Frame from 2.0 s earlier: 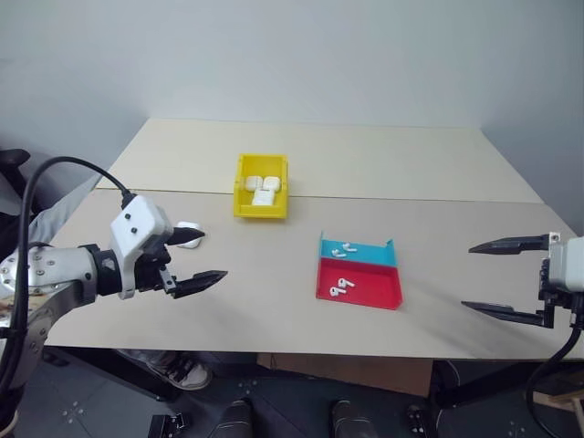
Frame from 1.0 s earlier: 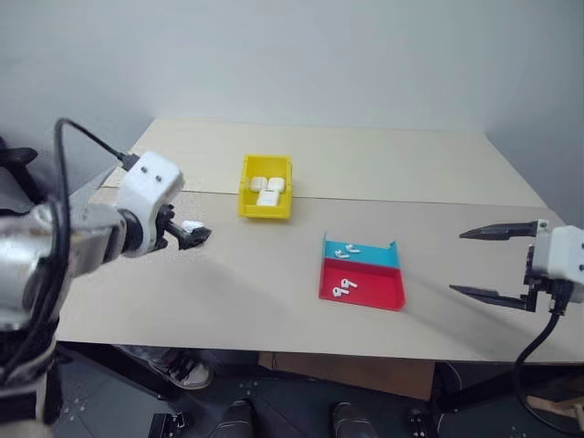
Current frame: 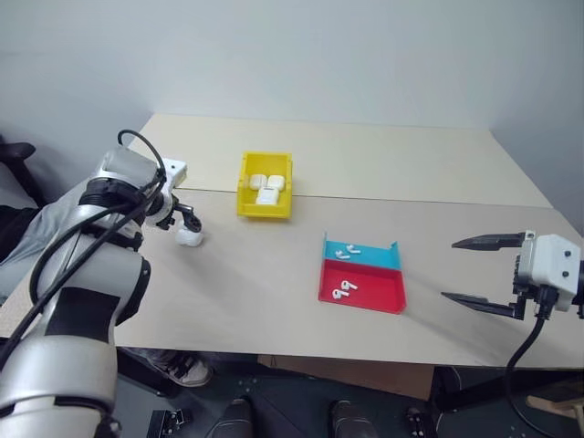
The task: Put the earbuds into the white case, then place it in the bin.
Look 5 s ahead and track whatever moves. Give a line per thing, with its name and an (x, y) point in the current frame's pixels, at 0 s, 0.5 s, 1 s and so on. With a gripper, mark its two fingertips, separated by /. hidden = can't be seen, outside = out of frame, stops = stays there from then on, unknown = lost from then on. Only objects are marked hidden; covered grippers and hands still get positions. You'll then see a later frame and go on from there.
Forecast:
white earbud charging case: (190, 234) (194, 232) (194, 232) (194, 232) (193, 232) (219, 173) (278, 225) (282, 270) (272, 302) stops
left gripper: (167, 219)/(199, 230) (175, 223)/(207, 233) (178, 228)/(210, 238) (181, 233)/(209, 243) (185, 233)/(204, 243) (209, 177)/(229, 192) (269, 219)/(291, 246) (274, 258)/(297, 290) (266, 287)/(285, 322) stops
right gripper: (452, 245)/(441, 293) (453, 250)/(441, 296) (453, 249)/(440, 295) (454, 246)/(440, 291) (454, 248)/(440, 292) (454, 239)/(439, 285) (420, 231)/(414, 281) (374, 255)/(378, 298) (346, 274)/(349, 303) (334, 279)/(335, 297) (331, 284)/(332, 298)

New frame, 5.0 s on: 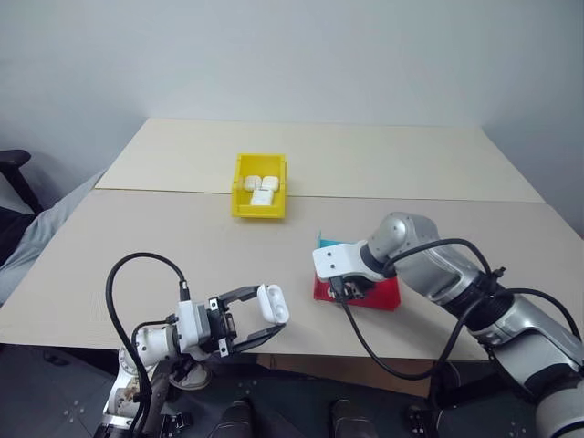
white earbud charging case: (273, 305) (273, 306) (273, 304) (286, 279) (297, 262) (304, 259) (309, 258) (311, 261) (312, 264) (289, 274) (284, 279)
white earbud: (335, 292) (335, 292) (334, 293) (340, 215) (341, 200) (334, 215) (328, 228) (323, 240) (318, 251) (293, 263) (285, 268)
left gripper: (266, 289)/(286, 324) (266, 291)/(286, 325) (266, 289)/(285, 323) (276, 266)/(299, 301) (288, 249)/(311, 290) (295, 242)/(318, 290) (300, 240)/(323, 290) (302, 243)/(324, 294) (304, 246)/(325, 297) (281, 260)/(301, 300) (275, 266)/(298, 301)
right gripper: (331, 284)/(332, 298) (332, 287)/(332, 299) (333, 290)/(333, 297) (338, 210)/(335, 222) (337, 192)/(334, 207) (329, 204)/(328, 223) (323, 211)/(322, 237) (321, 210)/(319, 249) (318, 209)/(317, 261) (344, 220)/(345, 254) (346, 220)/(346, 245)

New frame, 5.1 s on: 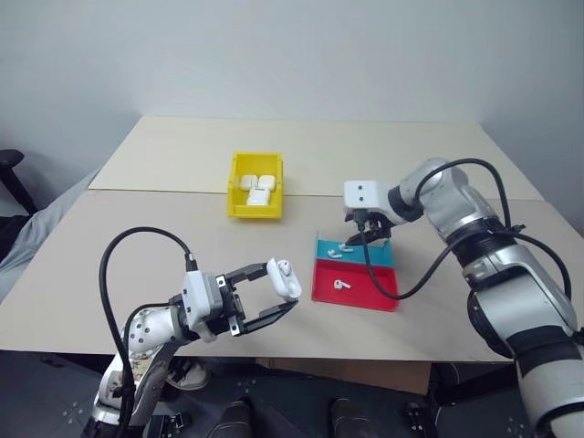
white earbud charging case: (284, 279) (283, 282) (283, 283) (283, 284) (282, 283) (281, 282) (281, 282) (283, 277) (296, 258) (325, 231) (328, 234)
white earbud: (285, 268) (283, 271) (283, 272) (283, 272) (282, 271) (281, 270) (281, 270) (283, 265) (297, 245) (328, 218) (331, 221)
white earbud: (345, 248) (344, 248) (342, 247) (341, 247) (341, 247) (341, 247) (341, 247) (346, 233) (355, 206) (362, 188) (339, 229)
left gripper: (275, 266)/(298, 301) (273, 269)/(297, 303) (273, 270)/(296, 304) (273, 270)/(295, 304) (272, 269)/(295, 303) (272, 268)/(295, 302) (272, 268)/(295, 302) (273, 263)/(296, 297) (286, 245)/(311, 280) (316, 220)/(342, 257) (319, 222)/(346, 262)
right gripper: (345, 220)/(345, 244) (343, 231)/(342, 250) (340, 237)/(339, 253) (339, 239)/(338, 254) (339, 241)/(338, 254) (339, 242)/(337, 254) (339, 243)/(337, 253) (344, 230)/(342, 237) (356, 200)/(352, 209) (366, 176)/(359, 188) (340, 214)/(335, 227)

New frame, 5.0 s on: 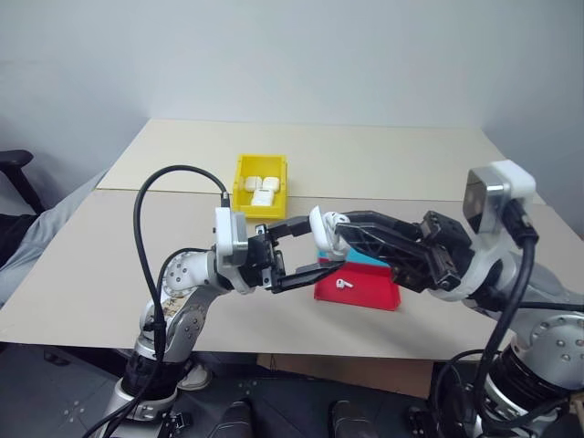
white earbud charging case: (328, 234) (327, 234) (326, 234) (336, 249) (353, 258) (355, 258) (341, 241) (309, 208) (282, 183) (277, 183) (277, 184)
white earbud: (331, 221) (330, 221) (329, 222) (333, 235) hidden hidden hidden hidden hidden hidden hidden
white earbud: (339, 229) (338, 235) (337, 239) (344, 254) (359, 260) hidden hidden hidden hidden hidden hidden
left gripper: (319, 222)/(346, 262) (318, 222)/(344, 262) (317, 223)/(342, 262) (326, 236)/(346, 273) (340, 240)/(360, 280) (342, 239)/(361, 279) (331, 224)/(348, 258) (299, 198)/(318, 218) (267, 179)/(289, 189) (239, 183)/(264, 202) (224, 190)/(246, 217)
right gripper: (340, 214)/(335, 227) (340, 219)/(333, 236) (339, 223)/(332, 245) (346, 214)/(339, 233) (318, 235)/(317, 239) (328, 239)/(327, 244) (349, 224)/(348, 229) (359, 215)/(359, 219) (374, 213)/(373, 217) (404, 243)/(404, 246) (429, 260)/(428, 263)

